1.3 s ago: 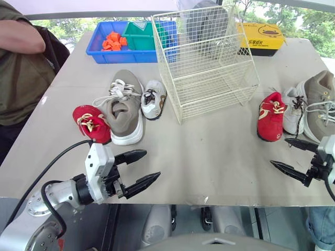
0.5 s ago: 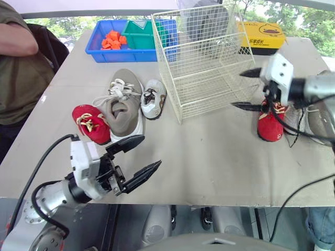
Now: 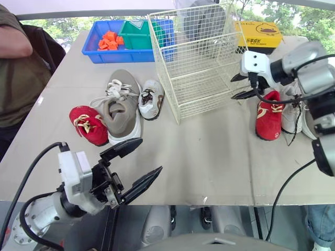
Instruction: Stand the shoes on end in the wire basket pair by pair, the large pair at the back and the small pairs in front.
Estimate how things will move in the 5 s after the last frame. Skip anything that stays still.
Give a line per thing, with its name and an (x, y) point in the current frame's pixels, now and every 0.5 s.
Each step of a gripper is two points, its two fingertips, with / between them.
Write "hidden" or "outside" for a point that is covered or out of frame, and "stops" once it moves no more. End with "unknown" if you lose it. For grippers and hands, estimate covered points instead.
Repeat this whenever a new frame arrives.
cream wire basket: (202, 64) (207, 68) (212, 72) (216, 75) (216, 75) (216, 76) (217, 76) (218, 77) (217, 77) stops
large grey-brown sneaker: (122, 108) (122, 108) (122, 108) (122, 108) (123, 107) (123, 107) (124, 107) (127, 107) (144, 93) (165, 76) (185, 58)
left gripper: (143, 140)/(162, 167) (145, 140)/(164, 166) (146, 141)/(166, 166) (144, 140)/(164, 163) (126, 137)/(149, 152) (109, 134)/(134, 141) (101, 118)/(126, 117) (115, 115)/(125, 113) (128, 99)/(133, 101) (140, 79)/(144, 86) (152, 58)/(155, 71)
right gripper: (230, 81)/(231, 98) (228, 93)/(228, 106) (226, 105)/(226, 115) (224, 112)/(223, 122) (221, 99)/(221, 123) (219, 85)/(219, 125) (214, 91)/(213, 133) (213, 93)/(210, 134) (206, 79)/(204, 111) (197, 62)/(197, 82) (188, 45)/(190, 52)

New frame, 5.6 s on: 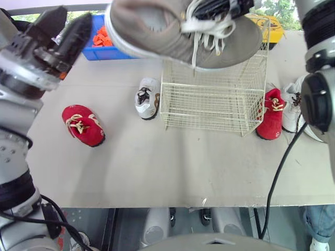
cream wire basket: (215, 74) (222, 76) (222, 76) (220, 74) (218, 69) (217, 69) (210, 71) (202, 75) (189, 72) (196, 76) (201, 78)
large grey-brown sneaker: (183, 30) (152, 32) (165, 30) (172, 12) (192, 9) (197, 13) (200, 24) (188, 34) (173, 37) (186, 37) (191, 40)
small white shoe: (148, 99) (155, 97) (155, 97) (154, 97) (153, 97) (152, 98) (150, 98) (145, 100) (139, 101) (142, 100) (144, 99)
left gripper: (64, 7)/(90, 14) (144, 42)/(153, 40) (149, 40)/(156, 41) (140, 0)/(148, 0) (170, 0)/(175, 0) (180, 0)/(184, 1) (185, 8)/(188, 13) (175, 26)/(178, 37) (154, 30)/(169, 49) (121, 31)/(135, 43) (176, 90)/(191, 113)
right gripper: (192, 10)/(194, 16) (166, 13)/(169, 21) (181, 13)/(183, 24) (249, 39)/(224, 71) (273, 53)/(247, 83) (264, 56)/(239, 84) (258, 60)/(233, 90) (256, 63)/(234, 92) (254, 65)/(233, 94) (257, 72)/(238, 95) (296, 81)/(278, 92)

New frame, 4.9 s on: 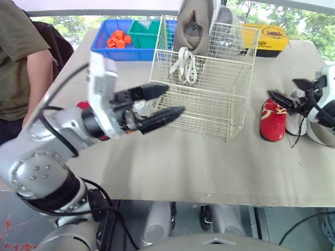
cream wire basket: (202, 78) (196, 78) (197, 78) (197, 78) (197, 78) (197, 78) (197, 78) (198, 78) (196, 78) (192, 79) (189, 80)
large grey-brown sneaker: (192, 40) (186, 41) (187, 41) (187, 41) (187, 41) (187, 41) (187, 41) (188, 41) (186, 41) (182, 43) (180, 44)
large grey-brown sneaker: (322, 110) (318, 107) (319, 106) (319, 106) (319, 106) (319, 106) (319, 106) (320, 106) (318, 106) (313, 106) (311, 106)
small white shoe: (145, 99) (141, 100) (141, 100) (141, 100) (141, 100) (141, 100) (142, 100) (142, 100) (141, 100) (138, 102) (137, 103)
small white shoe: (296, 112) (292, 110) (293, 110) (293, 110) (293, 110) (293, 110) (293, 110) (294, 110) (292, 109) (287, 109) (284, 109)
left gripper: (169, 87)/(185, 108) (202, 103)/(218, 130) (201, 107)/(215, 138) (204, 106)/(218, 137) (208, 105)/(223, 136) (213, 102)/(227, 133) (208, 104)/(220, 136) (201, 106)/(211, 140) (196, 108)/(205, 142) (193, 107)/(204, 141) (193, 104)/(204, 138)
right gripper: (292, 80)/(267, 92) (312, 86)/(320, 96) (325, 98)/(329, 107) (329, 88)/(326, 107) (330, 98)/(324, 108) (326, 106)/(326, 111) (327, 105)/(329, 112) (329, 101)/(332, 111) (323, 103)/(324, 111) (317, 103)/(311, 112) (328, 94)/(312, 113)

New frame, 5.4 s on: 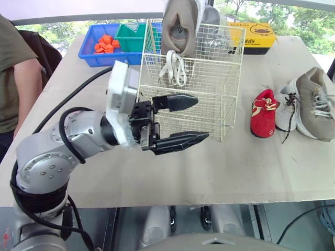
large grey-brown sneaker: (314, 105) (314, 105) (316, 106) (313, 105) (310, 103) (322, 78) (308, 26) (257, 13) (229, 15) (225, 21) (216, 34)
left gripper: (198, 100)/(209, 134) (201, 98)/(211, 131) (193, 102)/(208, 134) (194, 106)/(209, 138) (195, 110)/(210, 142) (203, 108)/(218, 141) (191, 84)/(211, 107) (164, 73)/(185, 93) (147, 80)/(167, 102) (143, 87)/(162, 110) (138, 89)/(158, 111)
right gripper: outside (312, 96)/(315, 100) (312, 106)/(314, 110) (316, 107)/(317, 111) (320, 107)/(321, 112) (334, 83)/(334, 89) outside (239, 3)/(241, 10) (238, 1)/(246, 4) (239, 10)/(239, 16) (241, 28)/(222, 43)

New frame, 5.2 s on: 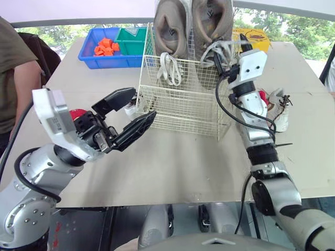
cream wire basket: (189, 81) (192, 80) (200, 79) (201, 79) (199, 78) (198, 77) (196, 76) (193, 75) (198, 76) stops
large grey-brown sneaker: (173, 43) (169, 41) (178, 39) (179, 39) (176, 38) (174, 37) (171, 36) (169, 35) (176, 36) stops
large grey-brown sneaker: (213, 39) (221, 43) (231, 43) (231, 43) (229, 42) (228, 41) (226, 39) (224, 39) (228, 40) stops
small white shoe: (136, 104) (138, 102) (144, 100) (140, 92) (128, 64) (162, 68) (183, 109) (189, 97) (162, 71) (146, 60) (151, 44)
small white shoe: (278, 110) (285, 110) (292, 113) (293, 114) (292, 113) (291, 112) (289, 110) (288, 109) hidden (291, 113) (291, 113)
left gripper: (136, 90)/(156, 111) (123, 94)/(143, 106) (113, 104)/(131, 106) (136, 99)/(139, 100) (116, 79)/(120, 82) (128, 80)/(132, 89) (159, 105)/(159, 112) (140, 66)/(146, 89) (148, 79)/(161, 81) (144, 67)/(150, 68) (148, 51)/(151, 54)
right gripper: (242, 35)/(215, 53) (229, 68)/(210, 92) (220, 106)/(218, 147) (223, 103)/(216, 145) (221, 71)/(212, 118) (207, 5)/(210, 69) (181, 83)/(191, 114) (194, 86)/(195, 92) (174, 72)/(174, 76) (195, 61)/(185, 85) (227, 76)/(210, 112)

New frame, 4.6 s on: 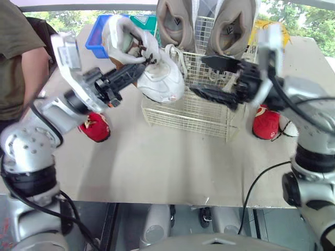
large grey-brown sneaker: (177, 37) (177, 37) (175, 37) (174, 38) (175, 39) (176, 39) (173, 40) stops
large grey-brown sneaker: (229, 40) (229, 40) (227, 40) (226, 41) (227, 42) (229, 42) (225, 42) (225, 43) (223, 44) (224, 44) (227, 42)
small white shoe: (143, 59) (152, 41) (164, 61) (171, 74) (170, 74) (172, 74) (168, 75) stops
small white shoe: (291, 113) (291, 113) (289, 112) (289, 111) (289, 112) (299, 102) (281, 46) (235, 52) (217, 77) (205, 88) (205, 87)
left gripper: (142, 63)/(147, 65) (149, 48)/(152, 52) (137, 61)/(141, 73) (154, 84)/(160, 106) (186, 101)/(195, 133) (191, 106)/(200, 140) (179, 97)/(192, 123) (162, 99)/(178, 122) (145, 104)/(165, 121) (113, 110)/(136, 114) (138, 117)/(158, 138)
right gripper: (201, 59)/(189, 88) (233, 81)/(215, 118) (252, 88)/(230, 117) (295, 96)/(269, 113) (294, 97)/(284, 111) (304, 91)/(300, 100) (295, 43)/(287, 49) (252, 54)/(238, 60) (235, 79)/(220, 94) (232, 84)/(212, 112) (210, 72)/(196, 94)

